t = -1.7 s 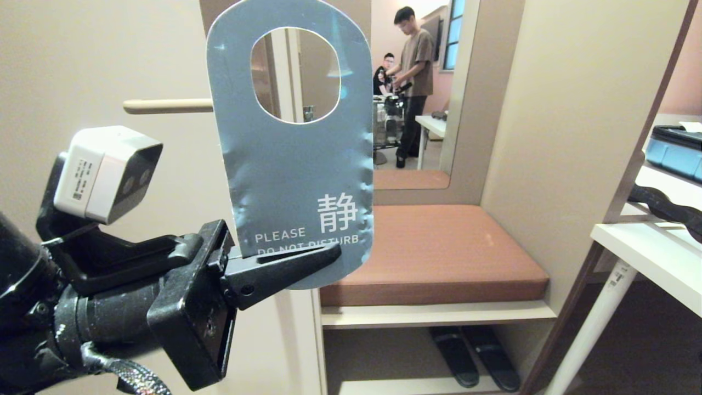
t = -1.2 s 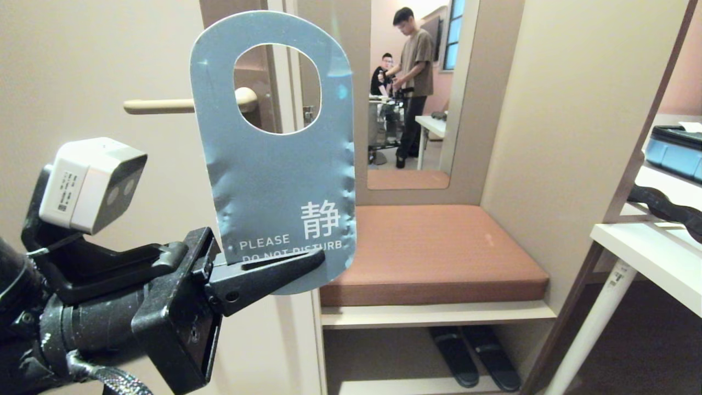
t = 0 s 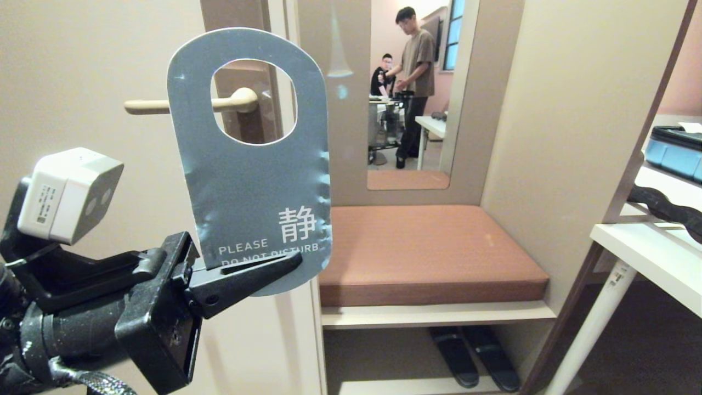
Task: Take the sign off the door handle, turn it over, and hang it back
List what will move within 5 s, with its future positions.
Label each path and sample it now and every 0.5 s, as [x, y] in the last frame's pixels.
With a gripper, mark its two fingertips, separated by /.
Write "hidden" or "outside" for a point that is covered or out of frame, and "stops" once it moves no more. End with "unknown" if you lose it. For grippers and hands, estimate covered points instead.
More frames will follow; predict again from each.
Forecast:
blue and white door hanger sign: [252, 162] [220, 155] [188, 148] [155, 142] [114, 148] [81, 156] [77, 161] [86, 161] [96, 157] [105, 152] [118, 147]
robot's left gripper: [295, 251]/[296, 253] [293, 249]/[294, 250] [254, 218]/[255, 219] [190, 198]/[191, 198] [158, 207]/[160, 207] [115, 210]/[116, 210] [112, 216]/[114, 216] [116, 210]/[118, 210] [124, 202]/[125, 202] [131, 200]/[132, 200] [148, 196]/[150, 196]

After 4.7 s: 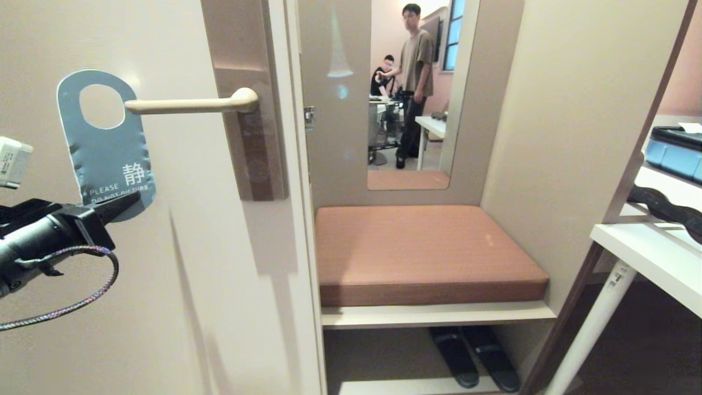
blue and white door hanger sign: [106, 147] [129, 148] [151, 147] [179, 149] [194, 145] [207, 146] [203, 150] [194, 156] stops
robot's left gripper: [135, 195]/[137, 195] [158, 196]/[160, 196] [175, 196]/[176, 197] [198, 199]/[200, 199] [211, 193]/[213, 194] [228, 193]/[229, 194] [231, 200]/[233, 200] [222, 199]/[247, 211] [211, 200]/[250, 218] [171, 219]/[219, 238] [138, 212]/[193, 228]

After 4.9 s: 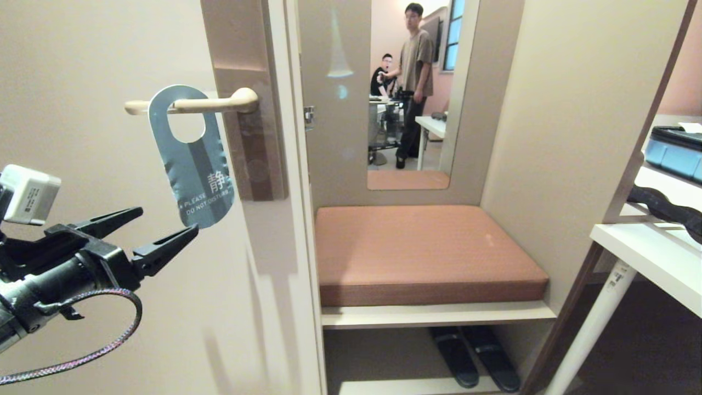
blue and white door hanger sign: [191, 157] [191, 157] [191, 157] [191, 157] [191, 157] [197, 156] [225, 155] [231, 154] [237, 153] [243, 150] [245, 150]
robot's left gripper: [139, 212]/[194, 228] [132, 211]/[189, 228] [142, 223]/[174, 233] [158, 221]/[159, 221] [169, 182]/[170, 182] [196, 174]/[197, 174] [225, 179]/[226, 179] [233, 153]/[234, 153] [249, 147]/[250, 147] stops

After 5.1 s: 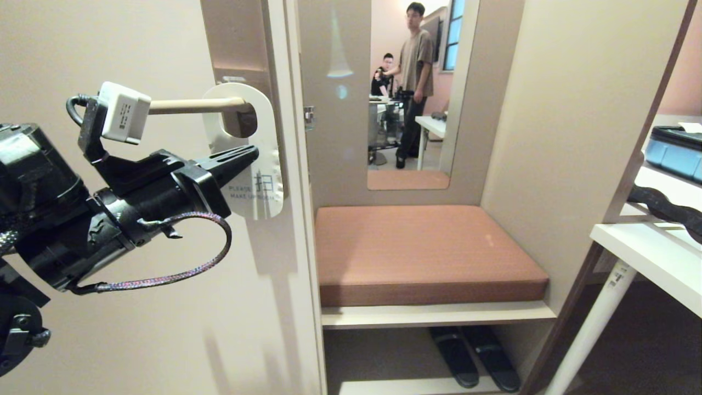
robot's left gripper: [252, 151]/[253, 152] [251, 157]/[252, 157] [239, 181]/[240, 182] [187, 209]/[188, 209] [153, 199]/[154, 200] [96, 245]/[97, 245] [61, 319]/[62, 320] [30, 393]/[31, 393] outside stops

